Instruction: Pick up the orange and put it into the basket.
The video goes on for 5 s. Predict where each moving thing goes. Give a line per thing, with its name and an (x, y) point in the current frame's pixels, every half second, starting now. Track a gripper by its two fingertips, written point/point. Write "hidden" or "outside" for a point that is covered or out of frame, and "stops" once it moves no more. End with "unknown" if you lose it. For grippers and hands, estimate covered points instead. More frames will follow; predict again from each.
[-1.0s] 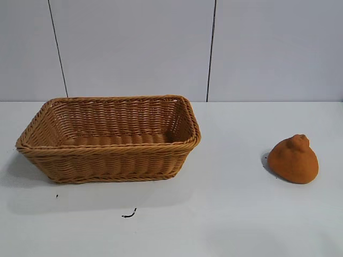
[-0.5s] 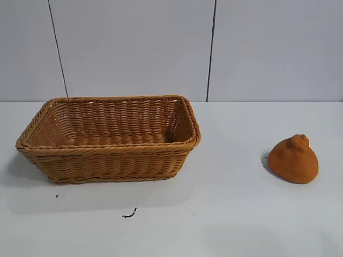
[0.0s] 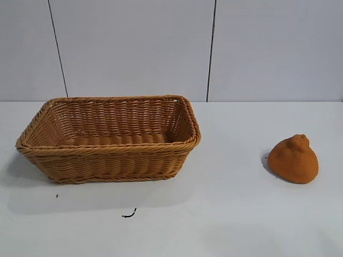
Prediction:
orange with knobby top: (293, 160) (293, 160) (293, 160) (293, 160) (294, 155) (299, 137) (297, 86) (252, 66) (175, 68) (145, 96) (132, 133)
black robot gripper: outside outside (337, 38)/(342, 40) (290, 118)/(339, 120) (280, 154)/(324, 155) (293, 141)/(317, 134) (293, 92)/(314, 81) (248, 72)/(269, 60) (171, 75)/(190, 64) (140, 101)/(160, 93) (125, 134)/(146, 128)

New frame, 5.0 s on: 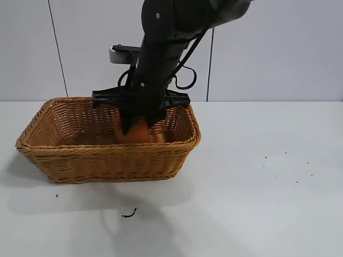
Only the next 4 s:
orange with knobby top: (132, 133) (135, 135) (137, 137) stops
black robot gripper: (125, 134)/(146, 128) (170, 111)/(199, 108) (216, 88)/(252, 88) (252, 70)/(294, 72) outside outside outside outside outside

